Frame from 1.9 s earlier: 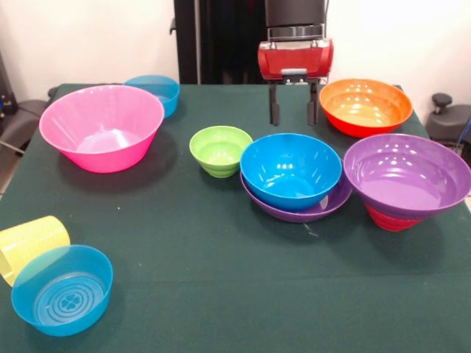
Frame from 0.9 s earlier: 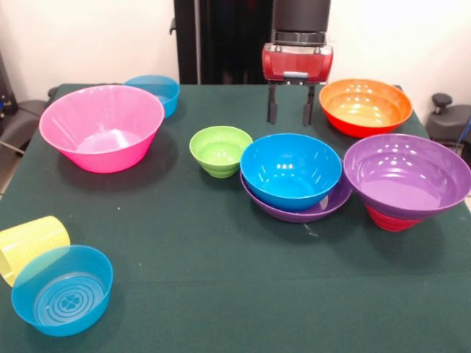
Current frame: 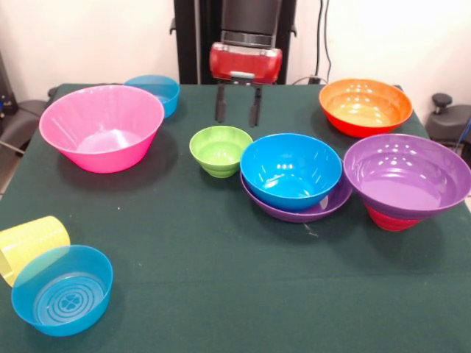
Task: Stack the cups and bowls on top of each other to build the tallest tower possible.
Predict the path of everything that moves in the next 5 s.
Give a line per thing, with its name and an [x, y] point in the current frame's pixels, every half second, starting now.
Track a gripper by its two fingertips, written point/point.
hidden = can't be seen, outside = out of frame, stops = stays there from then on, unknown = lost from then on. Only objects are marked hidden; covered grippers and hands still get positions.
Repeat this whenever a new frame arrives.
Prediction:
small green bowl: [221, 151] [221, 151] [221, 151] [221, 151] [221, 151] [221, 151] [221, 151] [220, 151] [210, 148] stops
glossy blue bowl: [291, 171] [291, 171] [291, 171] [291, 171] [291, 171] [291, 171] [291, 171] [288, 171] [272, 167] stops
shallow purple bowl: [297, 185] [297, 185] [297, 185] [297, 185] [297, 185] [297, 185] [297, 185] [296, 185] [281, 183] stops
gripper: [250, 126]/[226, 122] [229, 130]/[204, 126] [253, 151]/[228, 149] [264, 163]/[238, 161] [252, 162]/[226, 159] [249, 161]/[223, 158] [249, 161]/[223, 158] [241, 160]/[216, 157] [225, 149]/[199, 146] [221, 143]/[194, 140] [222, 144]/[195, 141]

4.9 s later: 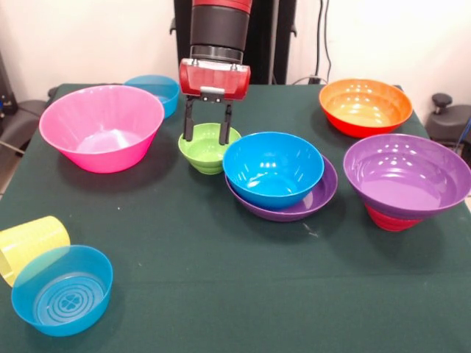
small green bowl: [210, 148] [209, 148] [198, 140] [191, 139] [187, 141] [187, 144] [187, 146] [196, 142] [204, 126] [221, 109] [290, 92]
glossy blue bowl: [273, 170] [271, 169] [255, 163] [257, 155] [262, 142] [265, 135] [258, 146] [273, 162] [290, 179] [293, 182] [293, 182]
shallow purple bowl: [281, 183] [280, 183] [258, 178] [259, 167] [269, 150] [282, 143] [272, 166] [280, 192] [287, 196] stops
gripper: [221, 143]/[195, 140] [230, 147]/[205, 145] [235, 144]/[211, 144] [237, 145]/[215, 145] [236, 146]/[214, 146] [221, 147]/[216, 147] [220, 149]/[220, 149] [229, 140]/[229, 140] [235, 120]/[235, 120] [254, 104]/[254, 104] [319, 83]/[319, 83]

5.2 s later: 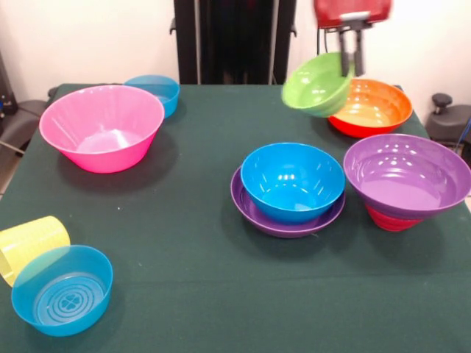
small green bowl: [317, 85] [341, 82] [339, 87] [383, 85] [414, 92] [394, 115] [369, 134] [371, 135] [388, 126] [399, 118] [390, 124]
gripper: [360, 75]/[360, 75] [378, 74]/[378, 74] [377, 80]/[377, 80] [421, 73]/[421, 73] [460, 78]/[460, 78] [438, 105]/[438, 105] [404, 128]/[404, 128] [407, 129]/[407, 129] [431, 114]/[431, 114] [442, 105]/[442, 105] [432, 112]/[432, 112]

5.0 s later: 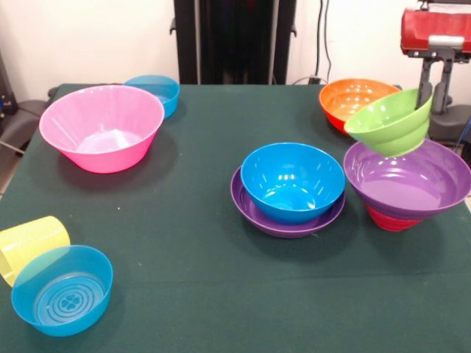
small green bowl: [390, 124] [377, 134] [380, 133] [390, 132] [395, 134] [397, 135] [398, 135] [406, 171] [399, 171] stops
gripper: [430, 113]/[430, 113] [416, 126]/[416, 126] [417, 126]/[417, 126] [431, 124]/[431, 124] [436, 126]/[436, 126] [437, 126]/[437, 126] [442, 126]/[434, 125] [457, 128]/[420, 124] [457, 128]/[420, 124] outside/[432, 106] outside/[435, 5]

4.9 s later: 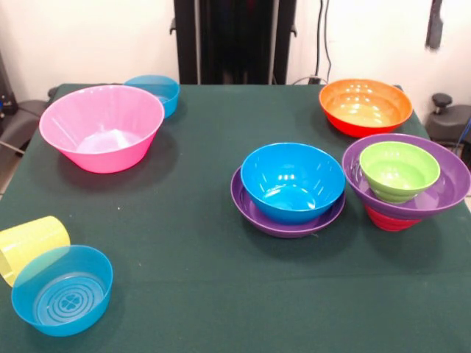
gripper: outside/[443, 33] outside [315, 41]/[274, 41] [382, 78]/[344, 76] [360, 80]/[324, 81] [331, 50]/[297, 53] [379, 60]/[345, 64] [375, 93]/[342, 97] [343, 109]/[313, 112] [350, 114]/[321, 118] [347, 119]/[317, 125]

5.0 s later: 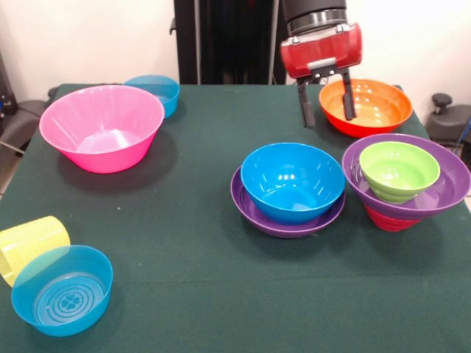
glossy blue bowl: [293, 182] [293, 182] [293, 182] [293, 182] [293, 182] [293, 182] [293, 182] [293, 182] [274, 179] stops
shallow purple bowl: [288, 196] [288, 196] [288, 196] [288, 196] [288, 196] [288, 196] [288, 196] [288, 196] [279, 193] [276, 195] [276, 196]
gripper: [347, 119]/[317, 125] [331, 126]/[301, 131] [342, 125]/[313, 131] [337, 130]/[308, 137] [303, 131]/[275, 136] [296, 124]/[268, 129] [303, 131]/[275, 136] [293, 165]/[268, 168] [280, 187]/[257, 188] [272, 183]/[248, 183] [260, 147]/[235, 148]

